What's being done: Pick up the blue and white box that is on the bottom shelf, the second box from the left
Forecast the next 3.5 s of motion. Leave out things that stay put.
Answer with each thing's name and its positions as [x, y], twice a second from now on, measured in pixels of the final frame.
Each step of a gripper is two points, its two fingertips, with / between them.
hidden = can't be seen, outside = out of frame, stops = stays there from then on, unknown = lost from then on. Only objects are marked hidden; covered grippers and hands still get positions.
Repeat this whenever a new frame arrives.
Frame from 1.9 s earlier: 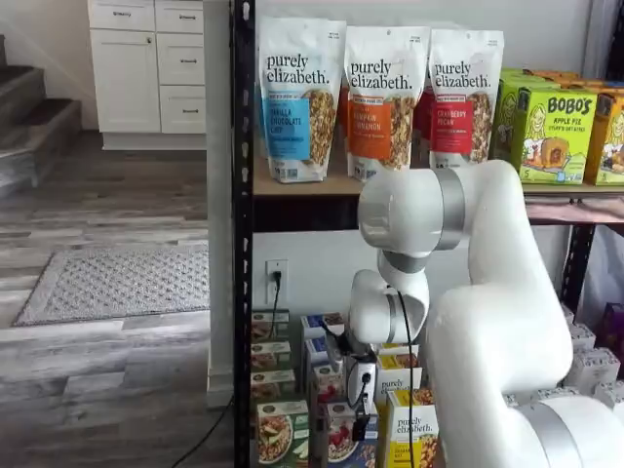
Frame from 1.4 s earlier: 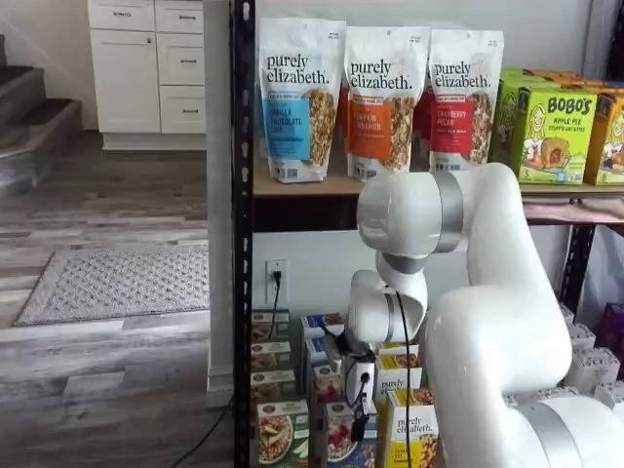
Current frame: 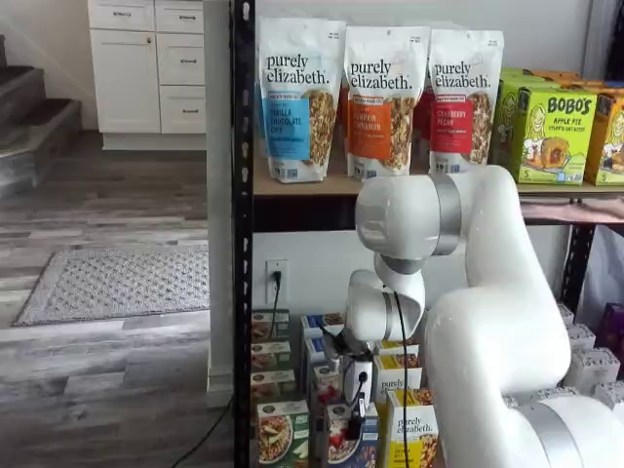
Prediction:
blue and white oatmeal box: [350, 440] [350, 441] [349, 443] [351, 446] [357, 449] [362, 443] [366, 432] [370, 423]
robot gripper: [353, 439]/[351, 429] [350, 439]/[349, 429] [350, 443]/[349, 432] [351, 446]/[350, 436] [357, 448]/[355, 437] [362, 440]/[360, 430] [367, 426]/[364, 416] [371, 415]/[368, 406]

